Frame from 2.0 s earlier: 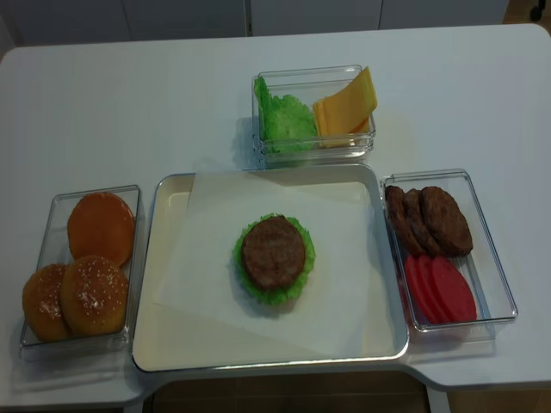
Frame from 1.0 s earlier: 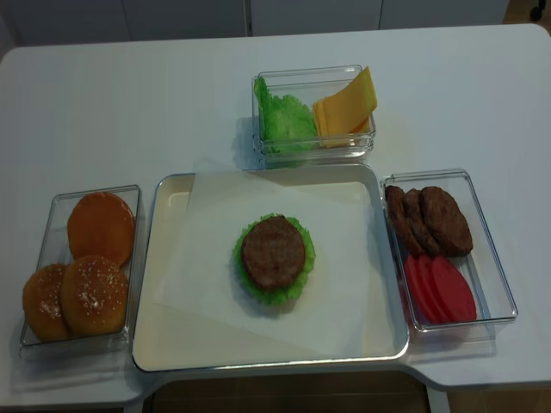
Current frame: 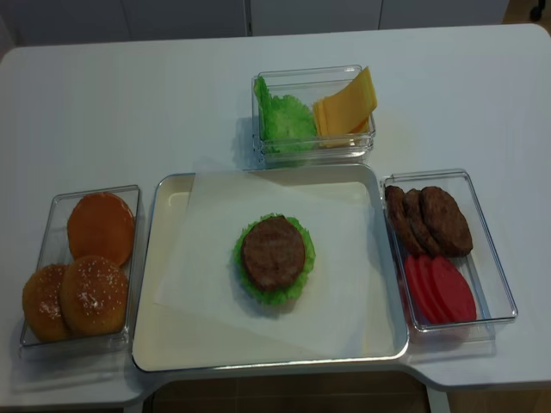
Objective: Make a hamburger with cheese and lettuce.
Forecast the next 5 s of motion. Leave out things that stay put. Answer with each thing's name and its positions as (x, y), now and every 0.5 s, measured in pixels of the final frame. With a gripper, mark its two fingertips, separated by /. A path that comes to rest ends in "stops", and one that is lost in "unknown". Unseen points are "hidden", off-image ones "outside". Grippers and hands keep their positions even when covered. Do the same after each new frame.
black robot gripper: outside outside outside (505, 303)/(519, 307) (461, 163)/(477, 166) (406, 103)/(422, 102) (388, 99)/(402, 97) (369, 94)/(383, 92) (359, 89)/(370, 88) stops

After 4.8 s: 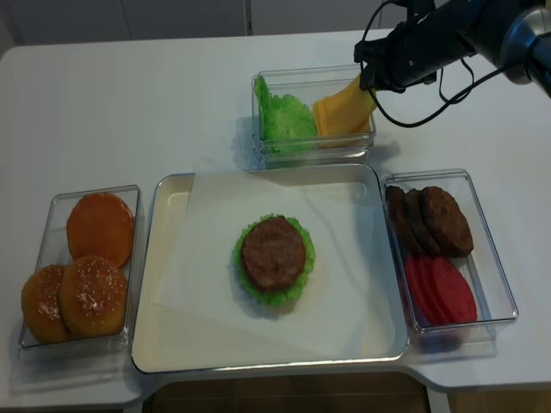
yellow cheese slice: (350, 104) (352, 103) (356, 96) (361, 89) (367, 76) (373, 64) (368, 75) (317, 163) (263, 236) (253, 256) (260, 262)
black robot gripper: (362, 89)/(367, 87) (363, 85)/(368, 84) (365, 77)/(369, 76) (366, 67)/(370, 66) (369, 50)/(374, 49) (372, 33)/(377, 32) (364, 42)/(369, 41) (309, 135)/(315, 133) (251, 209)/(257, 207) (242, 229)/(248, 227) (251, 234)/(257, 232)

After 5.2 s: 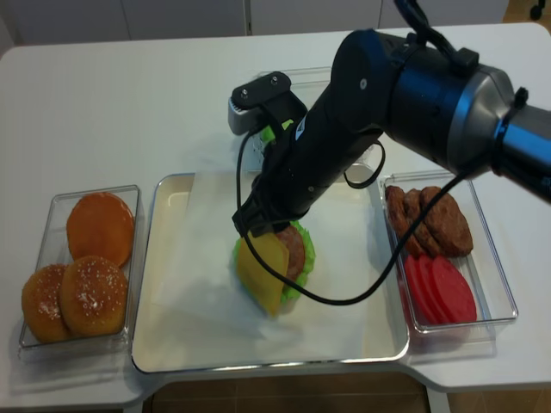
yellow cheese slice: (262, 264) (267, 261) (268, 257) (269, 256) stops
black robot gripper: (254, 236)/(260, 233) (261, 229)/(267, 227) (264, 228)/(270, 225) (267, 230)/(273, 228) (269, 224)/(275, 222) (268, 225)/(274, 222) (268, 227)/(274, 225) (265, 229)/(281, 226) (263, 235)/(292, 230) (281, 223)/(308, 221) (318, 186)/(343, 193)

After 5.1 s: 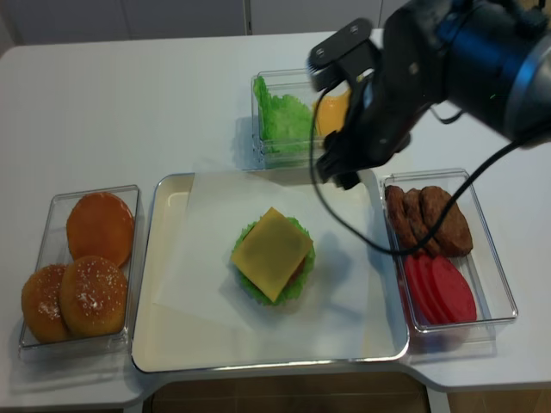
black robot gripper: (324, 180)/(349, 188) (426, 141)/(470, 136) (455, 155)/(503, 151) (486, 172)/(539, 170) outside outside outside outside outside outside outside

